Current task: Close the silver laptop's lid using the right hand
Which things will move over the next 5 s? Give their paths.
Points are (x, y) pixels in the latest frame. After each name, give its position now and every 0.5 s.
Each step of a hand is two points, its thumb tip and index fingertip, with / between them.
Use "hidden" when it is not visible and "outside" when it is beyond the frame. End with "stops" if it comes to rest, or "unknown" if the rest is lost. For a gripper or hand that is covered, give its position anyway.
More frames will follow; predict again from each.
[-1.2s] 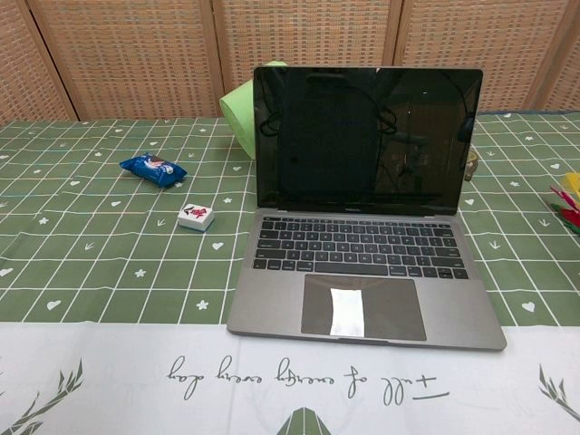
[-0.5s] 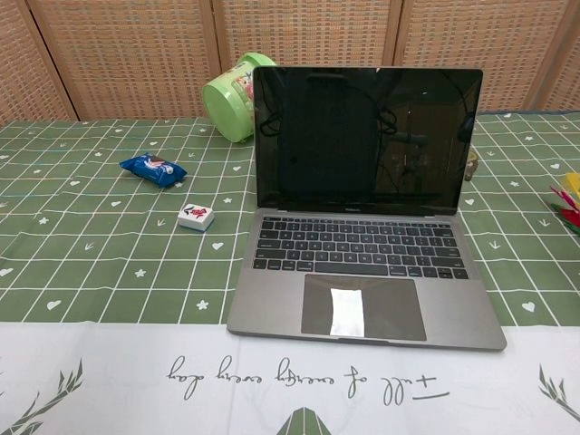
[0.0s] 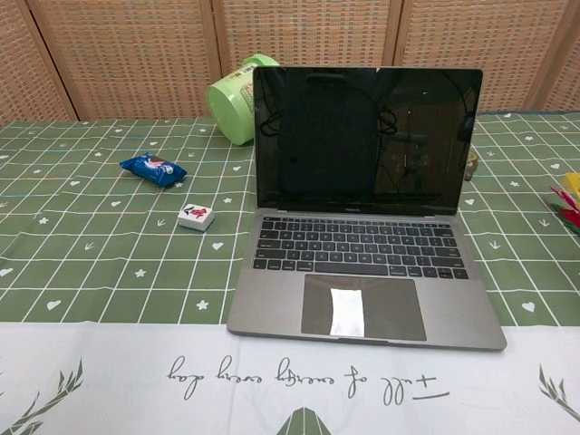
silver laptop: (364, 210) (364, 210) (364, 210) (364, 210) (364, 210) (362, 210) (357, 211) (353, 222) (350, 236) (348, 247) (345, 271)
black five-fingered robot hand: outside outside (518, 109)/(517, 73) (496, 107)/(500, 79) (469, 105)/(476, 83) (458, 96)/(464, 78) (453, 88)/(459, 72) (457, 105)/(454, 84) (464, 128)/(449, 101) (469, 141)/(432, 119) (466, 173)/(419, 150)

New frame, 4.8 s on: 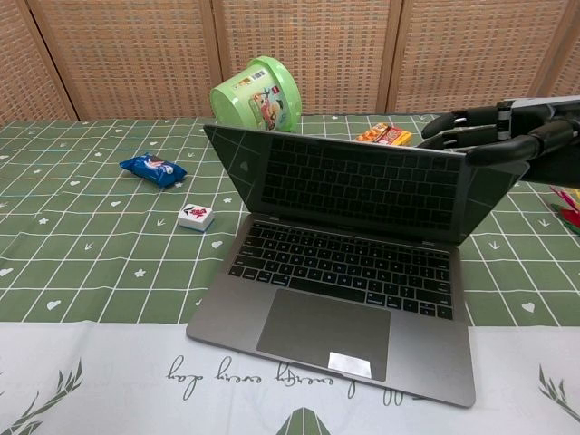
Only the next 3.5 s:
silver laptop: (347, 257) (342, 291) (340, 303) (339, 305) stops
black five-fingered robot hand: (468, 158)/(423, 135) (463, 195)/(413, 171) (447, 245)/(395, 218) (426, 287)/(377, 256) (419, 311)/(372, 277) (419, 318)/(369, 279) (442, 285)/(377, 219) (509, 253)/(460, 135)

